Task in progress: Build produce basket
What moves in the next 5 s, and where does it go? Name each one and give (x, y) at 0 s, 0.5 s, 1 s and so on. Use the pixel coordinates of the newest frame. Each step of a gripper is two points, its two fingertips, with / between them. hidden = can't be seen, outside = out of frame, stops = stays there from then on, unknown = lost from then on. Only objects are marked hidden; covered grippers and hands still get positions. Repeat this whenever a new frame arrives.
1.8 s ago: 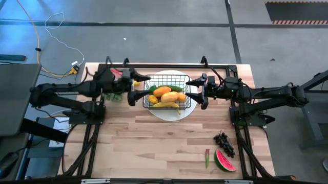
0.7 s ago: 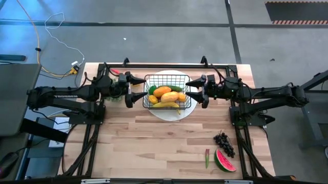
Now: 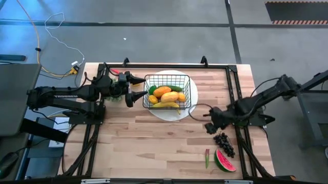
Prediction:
dark grape bunch: (224, 144) (224, 144) (224, 144) (224, 144) (224, 145) (215, 137) (201, 124) (194, 111) (187, 97) (180, 88) (174, 83)
robot's right gripper: (207, 132)/(214, 128) (219, 139)/(228, 137) (216, 142)/(225, 140) (216, 142)/(225, 139) (218, 141)/(222, 139) (220, 139)/(223, 138) (190, 120)/(190, 119) (181, 95)/(181, 94) (181, 96)/(181, 95) (174, 90)/(174, 89) (172, 85)/(173, 83)

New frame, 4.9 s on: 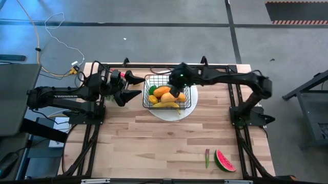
robot's right gripper: (171, 84)/(171, 83) (172, 89)/(172, 88) (170, 90)/(172, 88) (170, 90)/(174, 84) (175, 99)/(177, 93) (182, 95)/(182, 87) (182, 94)/(182, 87) (182, 95)/(182, 87) (182, 96)/(182, 89) (202, 133)/(206, 128) (219, 163)/(227, 160)

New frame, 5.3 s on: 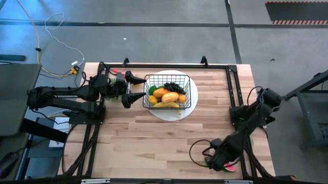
watermelon slice: (224, 162) (225, 162) (227, 162) (227, 161) (227, 161) (219, 148) (196, 120) (175, 98) (171, 89) (169, 91) (163, 93)
robot's right gripper: (218, 164)/(225, 161) (218, 160)/(225, 157) (221, 158)/(227, 155) (221, 158)/(227, 155) (222, 157)/(226, 155) (216, 151)/(220, 148) (196, 120)/(198, 116) (173, 95)/(173, 91) (175, 91)/(174, 87) (171, 87)/(172, 84) (163, 95)/(163, 91)

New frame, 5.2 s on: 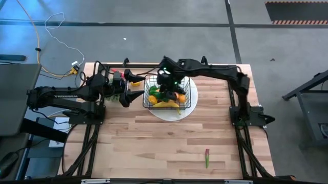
watermelon slice: (161, 95) (160, 98) (159, 98) (159, 100) stops
yellow-orange mango: (170, 97) (175, 98) stops
robot's right gripper: (161, 98)/(160, 95) (160, 101)/(159, 97) (159, 101)/(159, 97) (162, 99)/(161, 92) (175, 101)/(174, 93) (177, 96)/(178, 87) (177, 100)/(178, 91) stops

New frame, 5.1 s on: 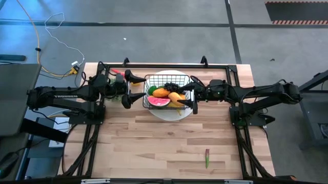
yellow lemon: (135, 82) (135, 82) (135, 82) (135, 82) (135, 82) (135, 82) (135, 82) (136, 81) (136, 70) (137, 57) (137, 61)
robot's left gripper: (146, 80)/(146, 93) (139, 63)/(145, 74) (130, 62)/(137, 70) (137, 73)/(139, 81) (135, 74)/(136, 84) (134, 76)/(134, 86) (135, 77)/(134, 87) (135, 79)/(134, 86) (134, 80)/(134, 84) (136, 64)/(137, 69) (137, 53)/(138, 57)

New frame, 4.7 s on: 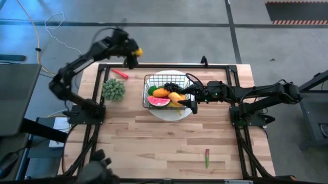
yellow lemon: (137, 52) (136, 67) (140, 90) (140, 90) (146, 89) (153, 87) (161, 88) (167, 95) stops
robot's left gripper: (137, 51)/(139, 57) (137, 64)/(138, 69) (142, 87)/(141, 93) (142, 88)/(141, 94) (142, 88)/(141, 93) (146, 81)/(146, 87) (159, 84)/(161, 90) (161, 89)/(162, 95) (157, 85)/(158, 91) (143, 85)/(142, 92) (139, 85)/(139, 92)

